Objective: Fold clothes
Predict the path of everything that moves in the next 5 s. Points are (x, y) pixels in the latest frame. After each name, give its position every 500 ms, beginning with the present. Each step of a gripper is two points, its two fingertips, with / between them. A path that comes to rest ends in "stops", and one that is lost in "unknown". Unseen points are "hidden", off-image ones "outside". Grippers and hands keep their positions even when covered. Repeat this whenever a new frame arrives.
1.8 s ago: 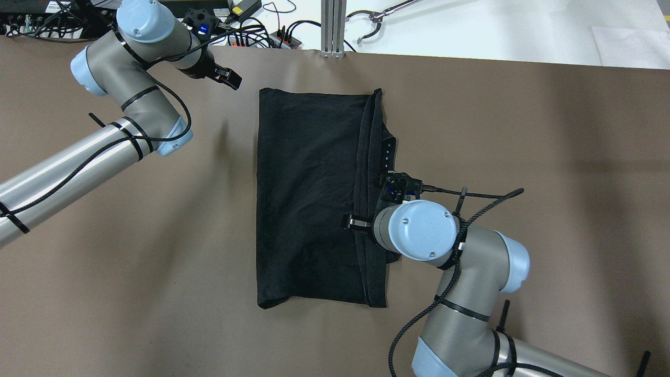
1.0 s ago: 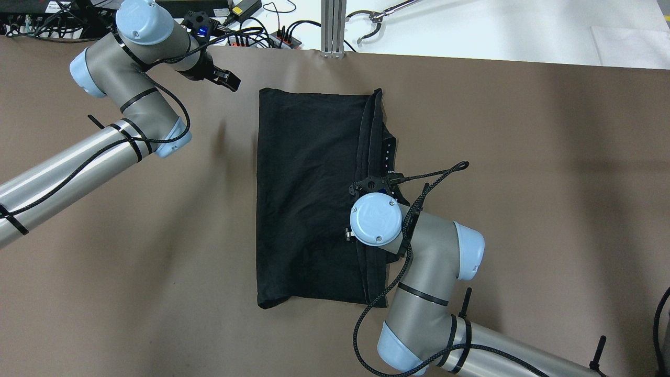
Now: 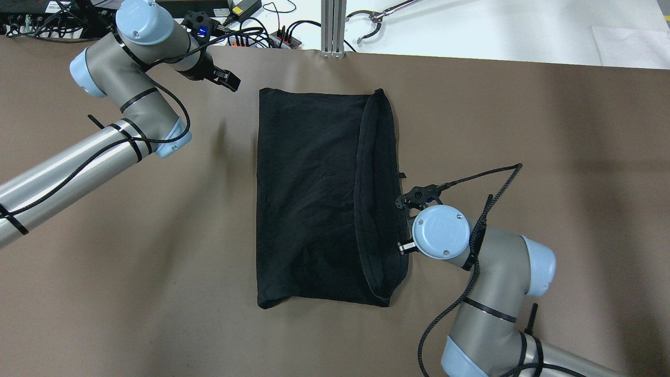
robot's left gripper: (206, 78)/(235, 89) (206, 78)/(235, 89) (204, 80)/(233, 90) (202, 81)/(232, 91) (202, 86)/(231, 97) (204, 90)/(233, 101) (206, 95)/(235, 106) stops
robot's right gripper: (414, 246)/(444, 236) (406, 246)/(437, 235) (367, 262)/(397, 251) (359, 286)/(381, 272) (365, 282)/(376, 275) (370, 275)/(372, 274) (384, 277)/(385, 277) (405, 289)/(415, 284) (390, 273)/(425, 258) (387, 262)/(408, 253) (401, 255)/(417, 247)

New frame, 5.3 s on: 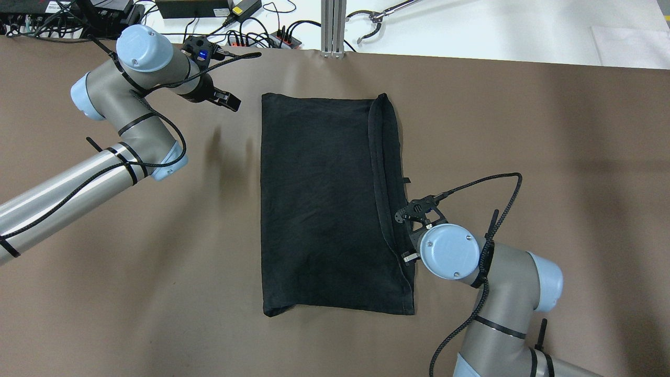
black T-shirt: (334, 205) (334, 205) (334, 205) (334, 205) (334, 205) (348, 215) (352, 218) stops
robot's right gripper: (422, 249)/(436, 242) (415, 230)/(431, 224) (394, 234)/(408, 228) (389, 248)/(403, 241) (393, 248)/(402, 244) (422, 258)/(422, 257) (415, 266)/(437, 256) (393, 255)/(425, 241) (408, 233)/(438, 221) (424, 225)/(453, 213) (428, 208)/(458, 197)

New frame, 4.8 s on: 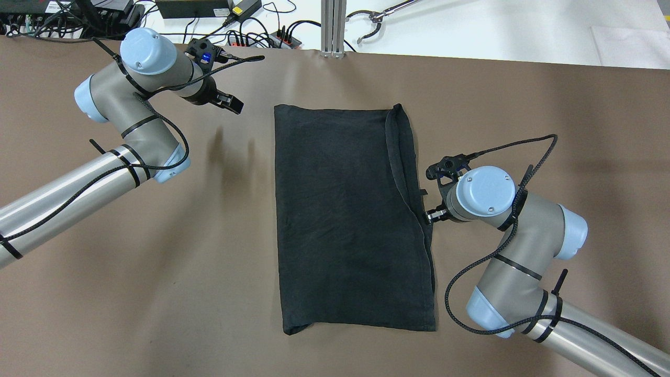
black T-shirt: (353, 219) (353, 219) (353, 219) (360, 218) (368, 216) (375, 215) stops
robot's right gripper: (435, 217)/(464, 206) (403, 193)/(434, 183) (385, 191)/(417, 182) (390, 194)/(422, 184) (404, 189)/(436, 178) (438, 183)/(468, 171) (428, 168)/(460, 157) (416, 160)/(448, 152) (421, 156)/(453, 148) (464, 148)/(496, 138) (467, 142)/(500, 133)

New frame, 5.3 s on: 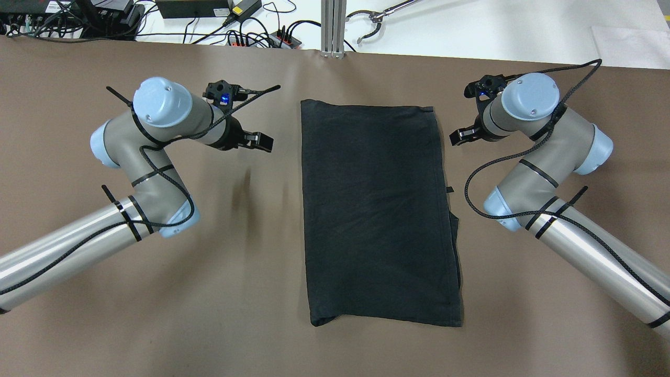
black T-shirt: (378, 215) (378, 215) (375, 216) (372, 217) (367, 219) (352, 226) (336, 233) (325, 239) stops
robot's left gripper: (239, 143)/(269, 147) (272, 202)/(303, 200) (294, 231)/(319, 229) (308, 234)/(318, 233) (300, 231)/(303, 231) (262, 243)/(264, 242) (243, 234)/(260, 233) (221, 256)/(254, 253) (233, 308)/(265, 298) (234, 326)/(264, 310) (236, 329)/(263, 313)
robot's right gripper: (459, 142)/(491, 133) (455, 143)/(487, 135) (452, 143)/(484, 134) (452, 143)/(484, 134) (451, 143)/(483, 134) (449, 146)/(481, 137) (420, 161)/(452, 154) (384, 207)/(418, 215) (358, 237)/(388, 256) (360, 227)/(385, 254) (361, 225)/(386, 251)

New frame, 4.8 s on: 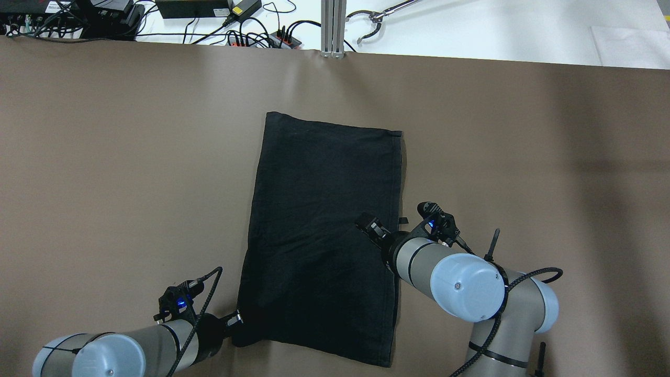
black T-shirt: (325, 239) (325, 239) (325, 239) (325, 239) (325, 239) (325, 238) (325, 236) (324, 235) (324, 236) (333, 265) (338, 248)
robot's left gripper: (235, 328)/(263, 312) (246, 330)/(259, 323) (254, 331)/(255, 331) (253, 329)/(254, 329) (254, 328)/(255, 328) (254, 327)/(255, 326) (254, 326)/(255, 326) (255, 327)/(256, 326) (259, 326)/(259, 325) (269, 340)/(269, 340) (265, 272)/(266, 271)
robot's right gripper: (361, 225)/(386, 252) (359, 228)/(383, 256) (350, 257)/(374, 285) (360, 288)/(385, 316) (368, 296)/(393, 323) (364, 289)/(387, 314) (359, 280)/(378, 302) (361, 285)/(367, 292) (360, 288)/(363, 292) (364, 322)/(367, 325) (375, 296)/(379, 299)

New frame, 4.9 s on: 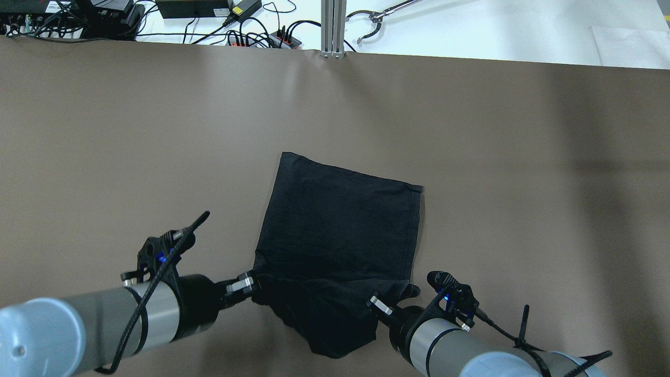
black T-shirt: (338, 252) (335, 223) (343, 214) (345, 209) (345, 207) (345, 204) (347, 201) (349, 198) stops
metal reacher tool: (381, 16) (381, 16) (381, 16) (381, 16) (381, 16) (381, 16) (384, 14) (386, 13) (391, 11) (398, 8) (405, 5)
robot's left gripper: (265, 285)/(266, 284) (273, 196)/(274, 196) (296, 143)/(297, 142) (291, 135)/(301, 132) (273, 128)/(307, 118) (260, 132)/(296, 122) (257, 134)/(293, 124) (255, 135)/(290, 125) (255, 135)/(290, 125) (248, 138)/(284, 128) (193, 137)/(229, 133)
robot's right gripper: (373, 303)/(376, 307) (384, 250)/(388, 253) (392, 217)/(395, 219) (389, 181)/(404, 191) (379, 160)/(412, 179) (363, 199)/(387, 211) (383, 218)/(383, 218) (404, 185)/(405, 185) (419, 135)/(420, 135) (418, 125)/(435, 129) (469, 145)/(505, 144)

